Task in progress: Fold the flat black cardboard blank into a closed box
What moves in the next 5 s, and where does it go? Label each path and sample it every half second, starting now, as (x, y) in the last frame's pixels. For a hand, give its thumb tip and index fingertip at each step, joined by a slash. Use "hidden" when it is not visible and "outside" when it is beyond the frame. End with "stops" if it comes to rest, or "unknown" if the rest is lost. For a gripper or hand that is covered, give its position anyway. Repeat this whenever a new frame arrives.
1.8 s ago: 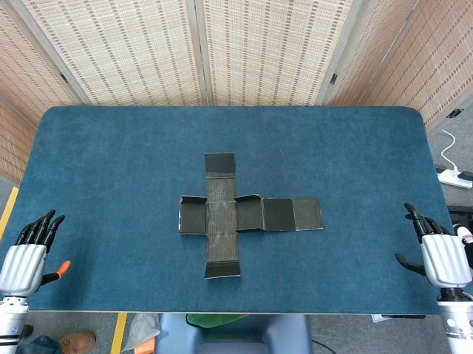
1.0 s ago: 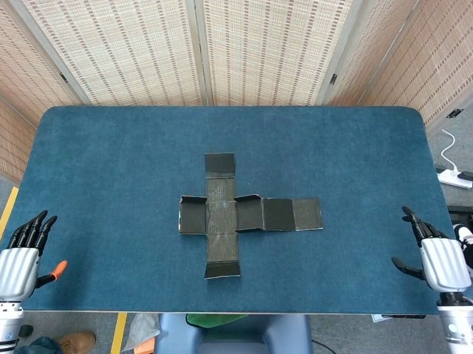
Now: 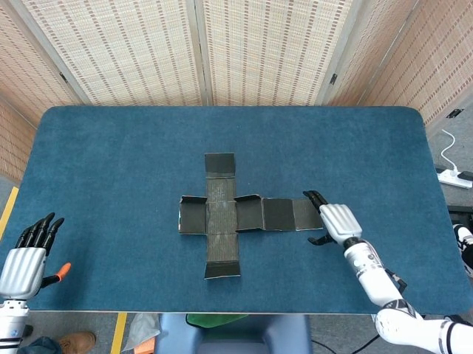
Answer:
black cardboard box: (239, 215) (239, 215) (239, 215) (238, 214) (237, 215) (232, 218) (223, 220) (220, 221) (221, 223) (217, 222) (212, 224)
left robot hand: (69, 264)/(64, 219) (70, 266)/(64, 222) (70, 268)/(64, 223) (71, 267)/(65, 222) (109, 244)/(111, 203) (147, 224)/(157, 184) (158, 223)/(169, 184) (173, 233)/(184, 187) (189, 240)/(200, 195) (193, 249)/(205, 204) (199, 253)/(205, 211)
right robot hand: (308, 239)/(303, 192) (285, 237)/(280, 193) (277, 237)/(271, 194) (273, 231)/(267, 195) (270, 229)/(263, 193) (265, 230)/(257, 193) (255, 232)/(245, 194) (251, 229)/(239, 193) (233, 223)/(221, 196) (220, 223)/(208, 202) (214, 223)/(203, 198)

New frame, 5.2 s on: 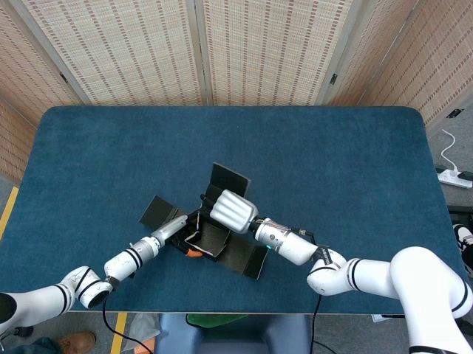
black cardboard box: (211, 225) (211, 226) (198, 204) (186, 186) (186, 187) (184, 189) (184, 192) (190, 197) (191, 206) (197, 214) (199, 212)
left robot hand: (202, 254)/(205, 214) (202, 251)/(202, 214) (184, 234)/(177, 198) (177, 218)/(164, 187) (177, 218)/(167, 189) (176, 225)/(171, 191) (180, 232)/(177, 193) (186, 239)/(180, 199) (192, 247)/(189, 209) (194, 253)/(194, 212) (196, 251)/(195, 209)
right robot hand: (212, 223)/(201, 197) (218, 217)/(199, 193) (258, 214)/(233, 180) (288, 215)/(284, 170) (249, 214)/(244, 161) (222, 209)/(211, 161) (208, 215)/(190, 177) (201, 223)/(178, 196) (198, 234)/(182, 214) (203, 244)/(194, 230) (207, 245)/(198, 230)

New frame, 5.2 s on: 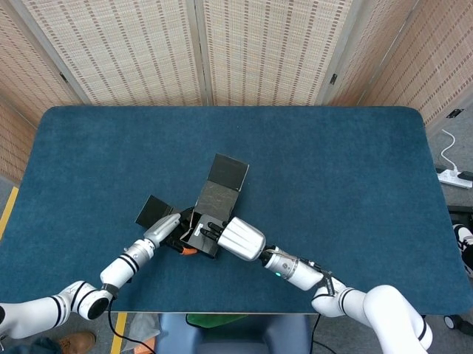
black cardboard box: (200, 211) (202, 211) (205, 209) (206, 210) (206, 210) (208, 210) (208, 211) (206, 212) (206, 211) (207, 208) (209, 206)
left robot hand: (197, 251)/(196, 208) (198, 251)/(198, 206) (200, 251)/(200, 206) (201, 252)/(201, 208) (203, 252)/(202, 209) (205, 252)/(203, 210) (205, 253)/(204, 211) (204, 253)/(202, 213) (202, 251)/(202, 207) (195, 245)/(195, 196) (184, 240)/(180, 188)
right robot hand: (209, 246)/(200, 230) (210, 249)/(200, 232) (205, 248)/(193, 230) (209, 250)/(198, 235) (211, 251)/(203, 239) (214, 253)/(209, 240) (214, 254)/(207, 240) (215, 254)/(208, 240) (223, 248)/(208, 227) (245, 250)/(228, 216) (255, 260)/(249, 213)

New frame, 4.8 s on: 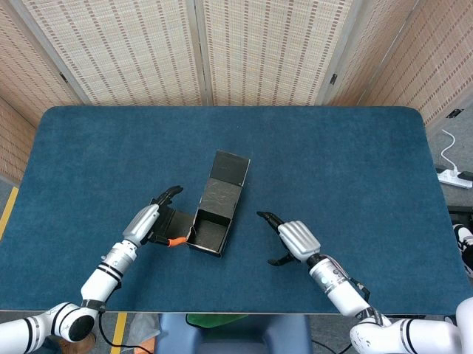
black cardboard box: (209, 206) (209, 206) (201, 205) (200, 205) (200, 199) (204, 170) (202, 167) (214, 189) (219, 196) (214, 200) (210, 204)
left robot hand: (186, 239)/(183, 188) (182, 240)/(177, 188) (180, 242)/(176, 190) (181, 243)/(178, 191) (178, 243)/(175, 198) (173, 244)/(171, 225) (193, 280)/(202, 259) (180, 240)/(171, 210) (181, 234)/(191, 211) (191, 236)/(202, 218) (194, 241)/(205, 228)
right robot hand: (268, 261)/(257, 213) (234, 260)/(238, 212) (226, 249)/(230, 201) (223, 250)/(229, 206) (213, 241)/(225, 201) (208, 216)/(228, 179) (211, 214)/(232, 174) (228, 235)/(245, 194) (225, 247)/(239, 205) (222, 251)/(232, 209) (220, 253)/(228, 211)

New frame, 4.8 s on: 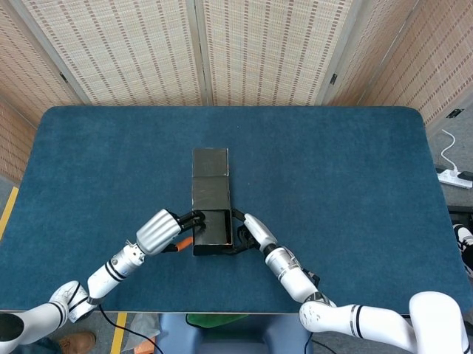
black cardboard box: (212, 202) (207, 206) (208, 211) (209, 212) (211, 208) (208, 200) (200, 203) (203, 207) (204, 207) (205, 207) (200, 200)
left robot hand: (194, 238)/(205, 225) (195, 246)/(206, 233) (197, 255)/(209, 247) (198, 256)/(208, 248) (197, 252)/(209, 243) (190, 243)/(207, 227) (178, 241)/(186, 204) (170, 248)/(173, 203) (180, 254)/(180, 209) (191, 255)/(187, 213) (190, 251)/(183, 211)
right robot hand: (222, 251)/(230, 210) (218, 254)/(225, 212) (221, 260)/(228, 219) (222, 261)/(229, 219) (221, 257)/(229, 217) (213, 249)/(225, 210) (211, 258)/(218, 212) (221, 265)/(224, 215) (234, 248)/(238, 194) (244, 237)/(250, 185) (248, 227)/(254, 188)

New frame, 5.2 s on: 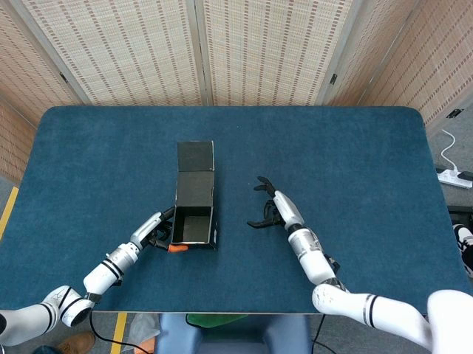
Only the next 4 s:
black cardboard box: (195, 195) (199, 201) (192, 246) (188, 248) (189, 245) (193, 243) (192, 237) (193, 239) (194, 241)
left robot hand: (188, 248)/(179, 208) (188, 257)/(182, 214) (177, 257)/(188, 214) (176, 259)/(185, 214) (172, 259)/(178, 211) (160, 251)/(163, 205) (157, 249)/(160, 202) (141, 241)/(142, 195) (122, 234)/(120, 187)
right robot hand: (248, 222)/(254, 189) (209, 199)/(215, 167) (182, 235)/(180, 205) (194, 249)/(190, 215) (198, 255)/(189, 215) (200, 256)/(189, 222) (202, 252)/(186, 228) (221, 243)/(209, 222) (249, 231)/(242, 209)

